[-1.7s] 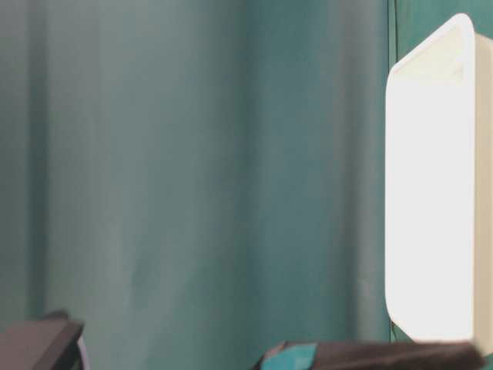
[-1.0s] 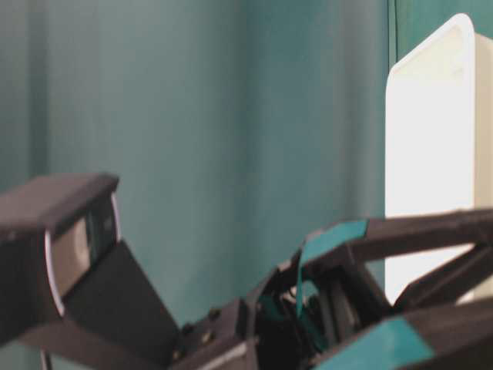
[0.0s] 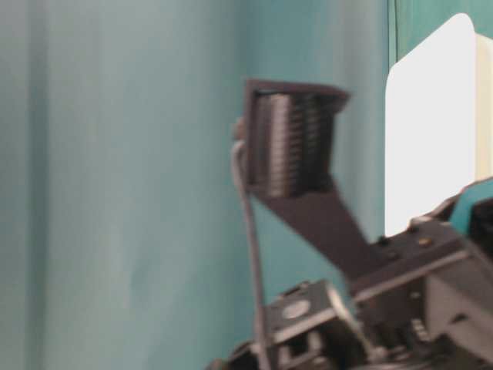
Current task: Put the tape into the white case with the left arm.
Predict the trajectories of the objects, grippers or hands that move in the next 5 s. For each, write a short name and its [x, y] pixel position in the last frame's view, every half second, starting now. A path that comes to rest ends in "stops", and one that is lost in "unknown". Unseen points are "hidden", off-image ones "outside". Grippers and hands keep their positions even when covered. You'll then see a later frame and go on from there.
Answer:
blue tape roll: hidden hidden hidden hidden hidden [413, 227] [402, 259] [391, 278] [434, 277] stops
robot's left gripper: outside outside outside outside [485, 228] [380, 230] [372, 266] [369, 285] [373, 289] [361, 318] outside

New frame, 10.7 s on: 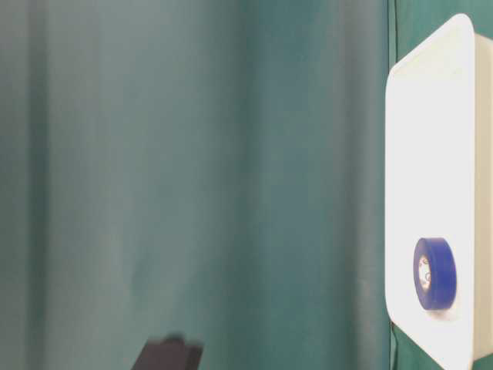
red tape roll: hidden hidden [408, 296] [439, 286] [459, 279] stops
robot's left gripper: outside [380, 336] [374, 311] [374, 311] [375, 313] outside outside outside outside outside outside

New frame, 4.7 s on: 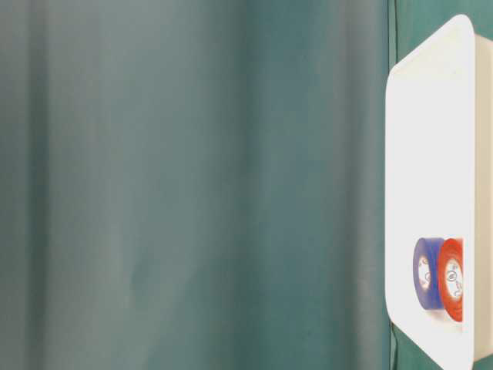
robot's left gripper: outside outside outside outside outside outside outside outside outside outside [466, 268]

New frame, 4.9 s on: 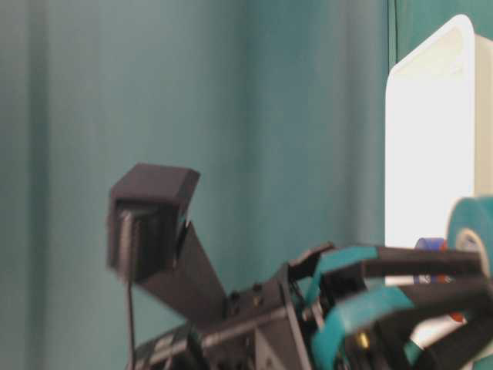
green tape roll: [481, 253] [404, 216] [387, 210] [380, 206] [421, 197] [431, 195] stops
robot's left gripper: [482, 284] [395, 218] [375, 208] [375, 205] [376, 204] [365, 263] outside outside outside outside outside

